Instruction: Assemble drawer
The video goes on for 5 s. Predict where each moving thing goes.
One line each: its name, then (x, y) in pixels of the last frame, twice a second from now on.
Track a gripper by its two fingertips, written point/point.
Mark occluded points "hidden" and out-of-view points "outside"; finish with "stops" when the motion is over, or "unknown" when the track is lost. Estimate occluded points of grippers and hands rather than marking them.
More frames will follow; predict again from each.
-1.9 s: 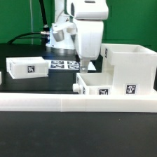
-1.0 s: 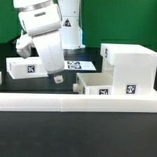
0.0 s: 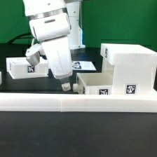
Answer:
white drawer with round knob: (96, 87) (96, 87) (104, 87) (108, 87) (119, 87) stops
gripper: (66, 88)/(63, 80) (78, 89)/(74, 81) (85, 90)/(82, 82) (89, 90)/(84, 81) (99, 92)/(91, 83) (86, 93)/(80, 83) (58, 85)/(56, 78) (44, 70)/(46, 64) (40, 68)/(46, 61) (34, 67)/(48, 61) (31, 55)/(51, 52)

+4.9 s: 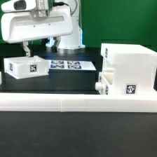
white drawer with round knob: (27, 67) (27, 67) (27, 67) (27, 67) (25, 67) (27, 67) (36, 66) (45, 66) (50, 67) (58, 67) (68, 66)
gripper: (32, 57)/(52, 53) (30, 56)/(50, 52) (29, 61)/(47, 57) (28, 69)/(46, 65) (33, 68)/(40, 67) (37, 67)/(38, 66) (48, 65)/(50, 65) (54, 65)/(56, 64) (55, 65)/(56, 65) (56, 66)/(57, 65) (58, 65)/(58, 64)

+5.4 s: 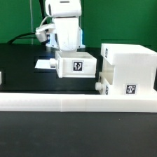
white drawer with round knob: (75, 65) (79, 65) (82, 66) (84, 67) (85, 68) (86, 70) (90, 69) (95, 70) (97, 70) (100, 70) (101, 70)
gripper: (65, 64)/(65, 64) (67, 64)/(67, 64) (72, 65)/(72, 64) (75, 65)/(74, 64) (76, 66)/(76, 66) (75, 67)/(75, 67) (79, 68)/(79, 67) (83, 68)/(83, 68) (89, 69)/(88, 68) (90, 72)/(86, 66) (90, 71)/(85, 64)

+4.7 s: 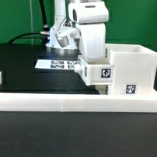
white drawer with round knob: (101, 70) (101, 70) (101, 70) (101, 70) (101, 70) (101, 70) (104, 70) (107, 70) (109, 70) (110, 70) (112, 70)
gripper: (89, 72)/(84, 65) (93, 64)/(88, 57) (86, 52)/(81, 45) (73, 54)/(69, 47) (64, 67)/(60, 58) (68, 72)/(63, 64) (77, 75)/(70, 69) (86, 75)/(80, 69) (88, 76)/(82, 69) (91, 77)/(85, 71) (90, 77)/(88, 71)

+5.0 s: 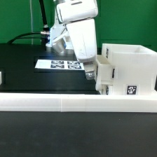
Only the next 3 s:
white drawer with round knob: (112, 70) (114, 70) (116, 70) (117, 71) (119, 71) (124, 71) (124, 71)
gripper: (90, 77)/(88, 71) (94, 81)/(85, 74) (96, 80)/(86, 74) (97, 81)/(90, 74) (98, 82)/(91, 75) (105, 81)/(98, 74) (89, 83)/(82, 76)

